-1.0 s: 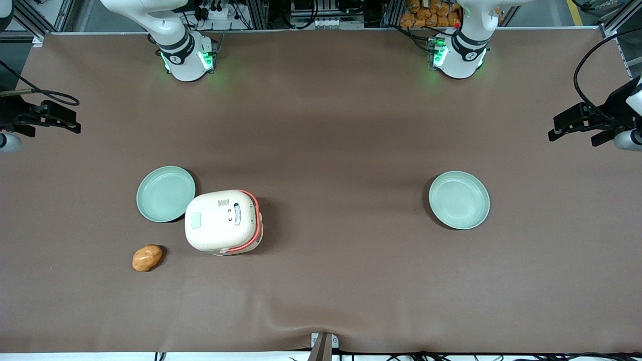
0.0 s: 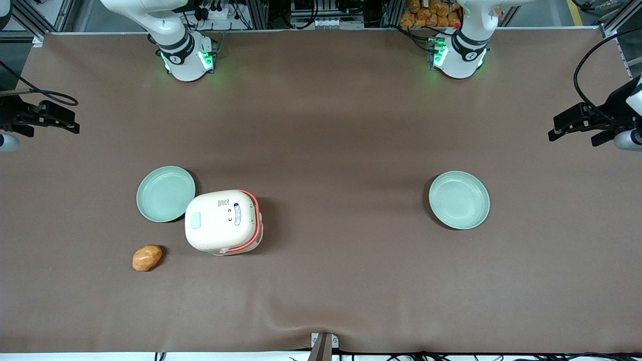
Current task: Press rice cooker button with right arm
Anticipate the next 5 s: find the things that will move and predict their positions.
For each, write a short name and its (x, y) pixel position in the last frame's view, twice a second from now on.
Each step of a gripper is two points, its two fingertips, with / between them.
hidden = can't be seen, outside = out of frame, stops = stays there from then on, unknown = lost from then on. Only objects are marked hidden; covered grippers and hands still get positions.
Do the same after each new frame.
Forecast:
gripper: (37, 134)/(78, 130) (42, 134)/(83, 130) (68, 140)/(109, 132) (123, 159)/(139, 155) (157, 182)/(160, 182) (177, 207)/(177, 207) (188, 218)/(189, 218) (195, 218)/(196, 218) stops

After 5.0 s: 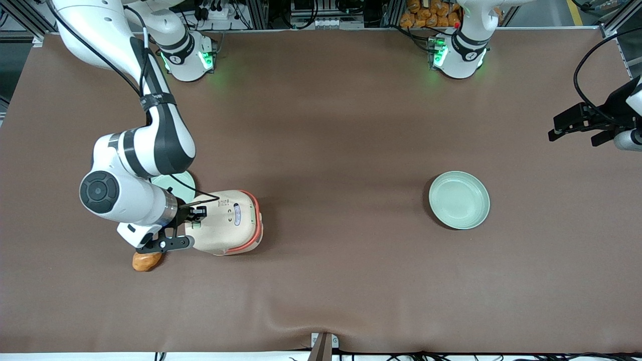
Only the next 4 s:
gripper: (198, 220)/(199, 219) (194, 220)/(199, 219) (187, 208)/(193, 207) (147, 186)/(170, 181) (80, 142)/(119, 135) (32, 127)/(75, 122) (39, 128)/(81, 125) (32, 129)/(73, 127) (32, 128)/(74, 125)

